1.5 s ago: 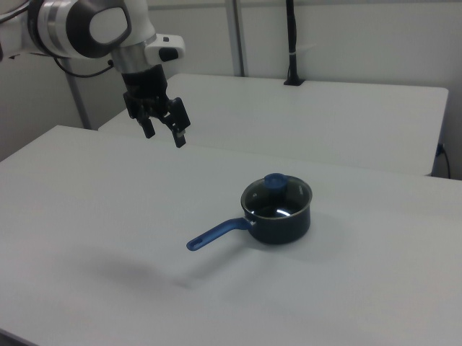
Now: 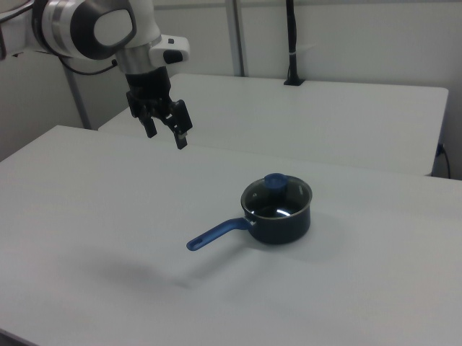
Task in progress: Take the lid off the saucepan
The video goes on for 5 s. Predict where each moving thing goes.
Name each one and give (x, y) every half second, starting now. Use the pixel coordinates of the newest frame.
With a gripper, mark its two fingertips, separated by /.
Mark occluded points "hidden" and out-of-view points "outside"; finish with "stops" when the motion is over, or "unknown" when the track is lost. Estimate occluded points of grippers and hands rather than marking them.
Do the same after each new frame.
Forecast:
glass lid with blue knob: (276, 195) (276, 195) (276, 195) (276, 195) (276, 195) (277, 195) (277, 195) (276, 196) (270, 208) (264, 221) (257, 243)
gripper: (182, 146)/(155, 136) (211, 146)/(184, 134) (265, 167)/(244, 150) (276, 196)/(270, 170) (277, 205)/(283, 176) (278, 198)/(284, 173) (277, 199)/(282, 174) (278, 195)/(282, 176) (280, 192)/(281, 175) (270, 195)/(265, 180) (266, 241)/(251, 225)

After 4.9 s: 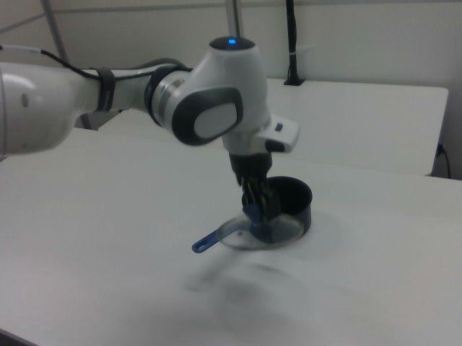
glass lid with blue knob: (260, 229) (250, 276) (233, 308) (182, 277) (150, 256) (149, 252) (148, 248) stops
gripper: (267, 221)/(255, 206) (262, 287)/(244, 270) (246, 305)/(228, 290) (195, 272)/(176, 261) (141, 239)/(126, 231) (139, 229)/(127, 218) (147, 232)/(135, 223) (162, 247)/(142, 235) (167, 206)/(147, 196) (171, 151)/(152, 142) (184, 140)/(159, 130)

